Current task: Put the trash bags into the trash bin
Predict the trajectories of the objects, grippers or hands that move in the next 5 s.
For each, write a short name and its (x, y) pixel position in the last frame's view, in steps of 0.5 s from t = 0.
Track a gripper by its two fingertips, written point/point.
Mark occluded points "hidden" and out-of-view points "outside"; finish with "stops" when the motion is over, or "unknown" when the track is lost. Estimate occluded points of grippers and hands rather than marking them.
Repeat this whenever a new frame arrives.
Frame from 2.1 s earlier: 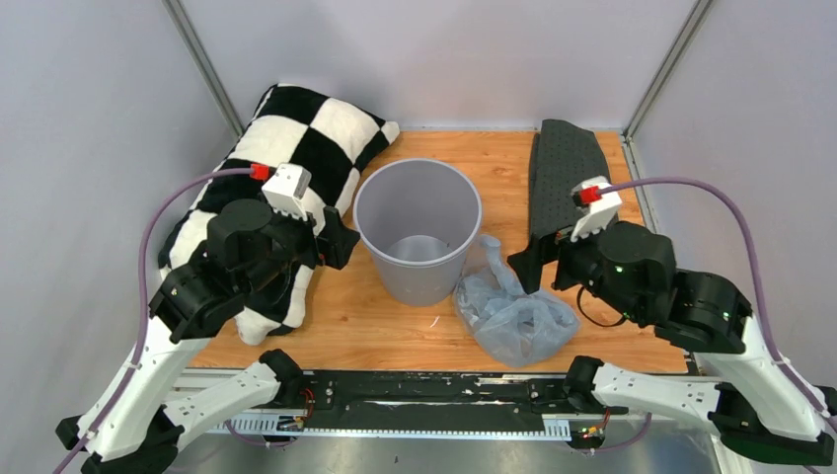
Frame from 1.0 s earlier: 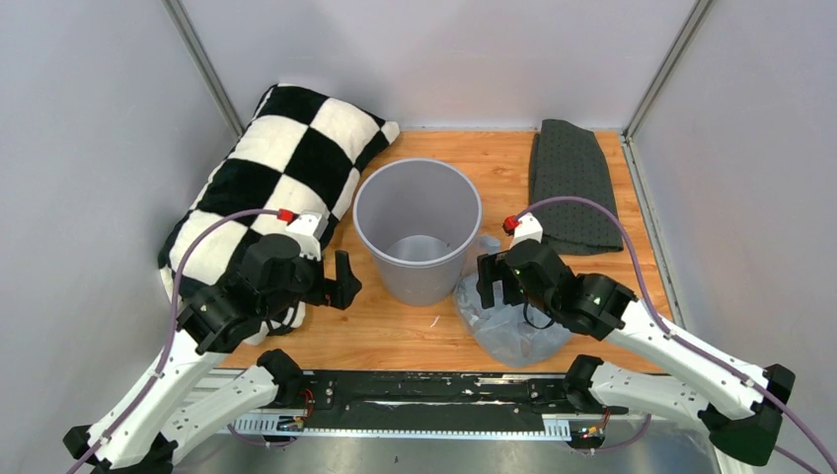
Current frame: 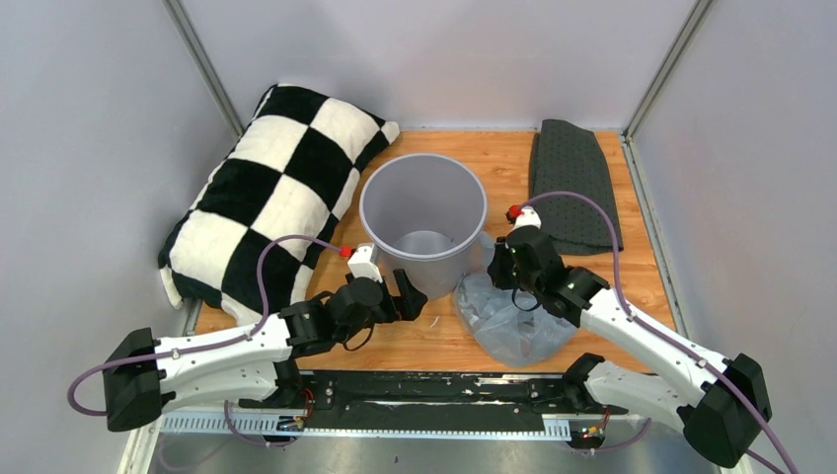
light blue plastic trash bag: (513, 312) (510, 313) (504, 320) (499, 327) (491, 332) (476, 343) (476, 342) (476, 342) (472, 343) (452, 341) (446, 347)
grey plastic trash bin: (424, 224) (438, 208) (458, 180) (466, 170) stops
robot's left gripper: (392, 297)/(425, 296) (406, 272)/(440, 264) (421, 239)/(454, 230) (414, 241)/(449, 242) (385, 242)/(413, 266) (411, 265)/(422, 302) (420, 279)/(429, 312) (434, 279)/(439, 307) (442, 294)/(442, 296) (411, 294)/(411, 294) (401, 313)/(401, 313)
robot's right gripper: (490, 268)/(493, 268) (498, 268)/(498, 268) (495, 277)/(495, 277) (487, 285)/(487, 285) (474, 288)/(474, 288) (454, 299)/(454, 299) (452, 297)/(452, 297) (454, 297)/(454, 297) (457, 297)/(457, 296) (482, 301)/(509, 291) (463, 340)/(497, 333)

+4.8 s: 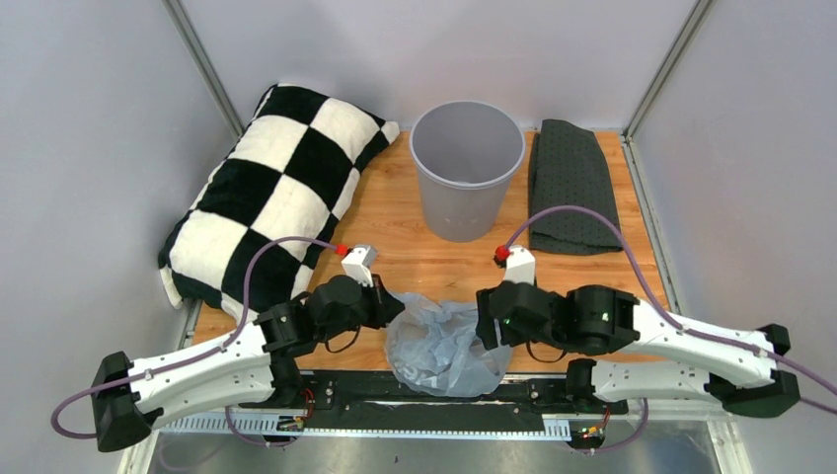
light blue plastic trash bag: (447, 344) (444, 351) (447, 343) (454, 328) (460, 327) (489, 169) (430, 252) (397, 316) (401, 230) (408, 244) (419, 303)
robot's left gripper: (403, 304)/(403, 304) (400, 321)/(400, 321) (396, 321)/(396, 321) (386, 312)/(401, 317) (396, 317)/(406, 321) (397, 140)/(397, 140) (369, 320)/(369, 320) (369, 283)/(369, 283) (349, 157)/(349, 157) (369, 296)/(369, 296) (367, 276)/(367, 276)
robot's right gripper: (478, 329)/(506, 320) (455, 336)/(490, 334) (493, 335)/(493, 335) (493, 298)/(493, 298) (498, 310)/(498, 310) (553, 164)/(553, 164) (458, 340)/(458, 340) (460, 314)/(460, 314) (592, 164)/(592, 164) (427, 347)/(427, 347) (465, 312)/(465, 312)

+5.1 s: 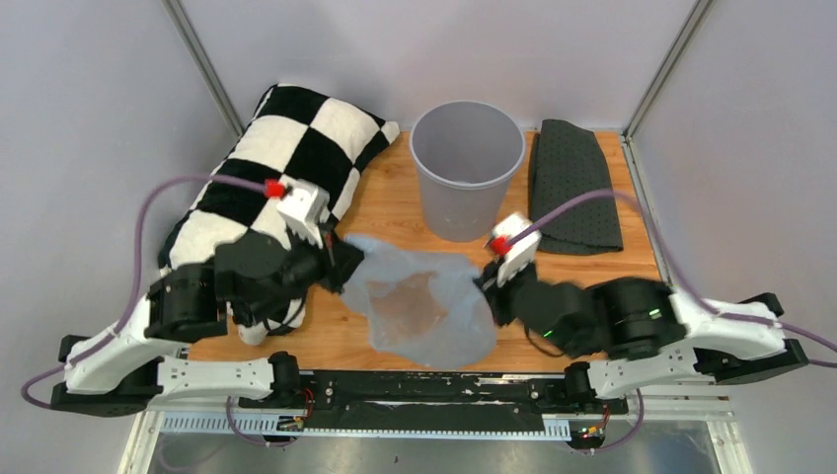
light blue plastic trash bag: (422, 302) (417, 300) (409, 309) (393, 310) (385, 302) (398, 301) (417, 297) (450, 297) (459, 307) (441, 325) (427, 318)
robot's left gripper: (370, 246)/(370, 246) (371, 230)/(371, 230) (365, 288)/(365, 288) (341, 234)/(341, 234) (362, 240)/(362, 240) (367, 242)/(367, 242) (369, 255)/(369, 255) (380, 269)/(381, 269) (403, 293)/(403, 293) stops
robot's right gripper: (474, 277)/(474, 277) (457, 258)/(457, 258) (423, 323)/(423, 323) (473, 285)/(473, 285) (454, 328)/(477, 306) (454, 341)/(477, 320) (525, 264)/(525, 264) (504, 270)/(504, 270) (467, 295)/(467, 295) (416, 302)/(416, 302) (400, 278)/(400, 278)

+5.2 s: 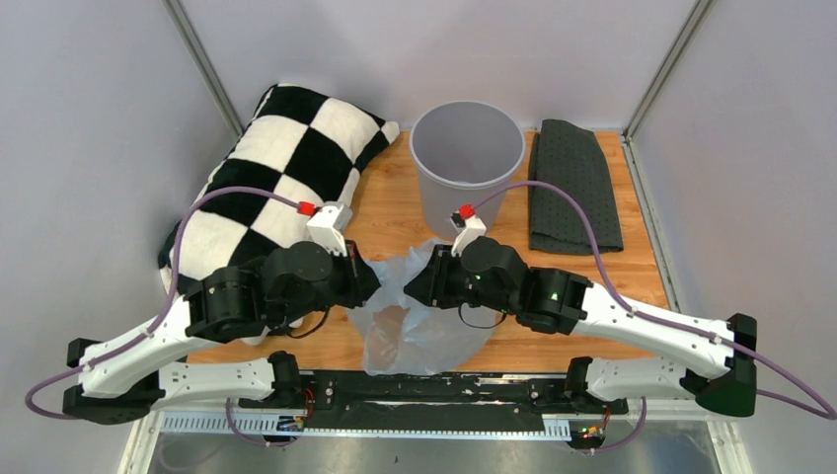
light blue plastic trash bag: (422, 312) (425, 302) (429, 300) (431, 300) (433, 299) (434, 298) (439, 294) (439, 290) (437, 289) (434, 287) (432, 280)
robot's left gripper: (384, 277)/(384, 277) (386, 267)/(386, 267) (389, 271)/(389, 271) (394, 273)/(394, 273) (399, 274)/(399, 274) (401, 276)/(401, 276) (407, 277)/(409, 278) (402, 275)/(417, 281) (397, 266)/(414, 273) (409, 267)/(410, 267) (396, 260)/(396, 260)
robot's right gripper: (404, 287)/(411, 286) (401, 303)/(418, 298) (403, 304)/(426, 297) (405, 315)/(419, 307) (399, 333)/(424, 307) (415, 320)/(415, 320) (411, 275)/(411, 275) (402, 254)/(402, 254) (397, 249)/(397, 249) (392, 246)/(392, 246) (386, 248)/(415, 249)

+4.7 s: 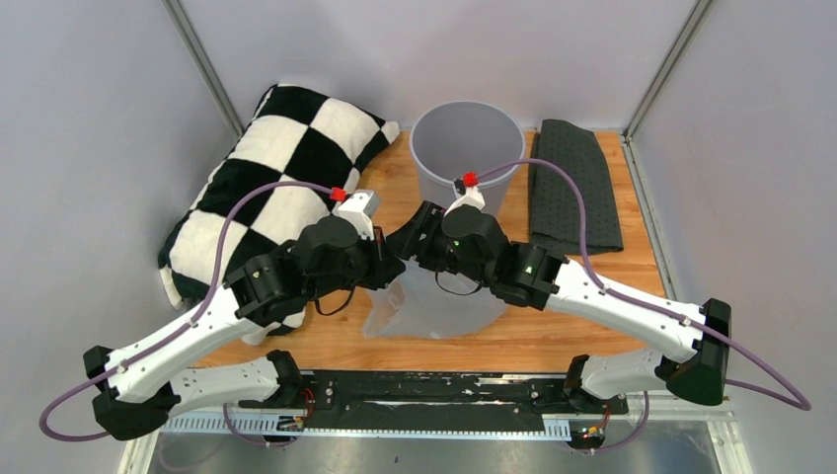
light blue plastic trash bag: (434, 285) (430, 276) (434, 269) (429, 265) (399, 245) (386, 205) (408, 162) (436, 155) (444, 160) (431, 173) (421, 179)
grey plastic trash bin: (467, 169) (467, 169) (467, 169) (467, 169) (463, 171) (456, 188) (451, 215) (444, 229) stops
robot's left gripper: (404, 263)/(404, 263) (393, 251)/(393, 251) (398, 247)/(398, 247) (404, 245)/(404, 245) (384, 199)/(384, 199) (368, 140)/(368, 140) (353, 82)/(353, 82) (367, 83)/(367, 83) (374, 98)/(374, 98) (340, 122)/(340, 122) (341, 134)/(341, 134)
robot's right gripper: (383, 242)/(403, 249) (403, 265)/(435, 254) (487, 197)/(528, 195) (507, 158)/(542, 165) (509, 161)/(525, 164) (506, 167)/(507, 167) (499, 188)/(500, 189) (490, 197)/(513, 198) (517, 193)/(549, 195) (526, 196)/(560, 197) (526, 196)/(561, 188)

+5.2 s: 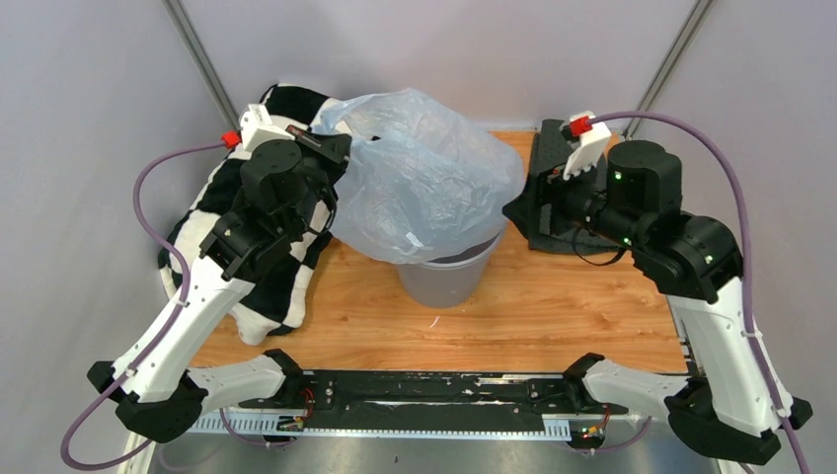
light blue plastic trash bag: (421, 178) (421, 177) (421, 177) (424, 175) (421, 178) (422, 182) (432, 182) (434, 188) (435, 195) stops
robot's left gripper: (346, 134)/(346, 134) (363, 126)/(363, 126) (387, 121)/(387, 121) (401, 114)/(401, 114) (407, 112)/(407, 112) (418, 118)/(418, 118) (436, 122)/(436, 122) (439, 126)/(439, 126) (425, 160)/(425, 160) (436, 163)/(436, 163) (442, 164)/(443, 164)
robot's right gripper: (501, 207)/(533, 193) (446, 228)/(468, 219) (453, 213)/(479, 202) (486, 181)/(516, 174) (478, 200)/(479, 199) (458, 219)/(474, 215) (461, 220)/(494, 209) (437, 240)/(440, 238) (437, 245)/(458, 233) (450, 222)/(477, 205) (427, 194)/(447, 179)

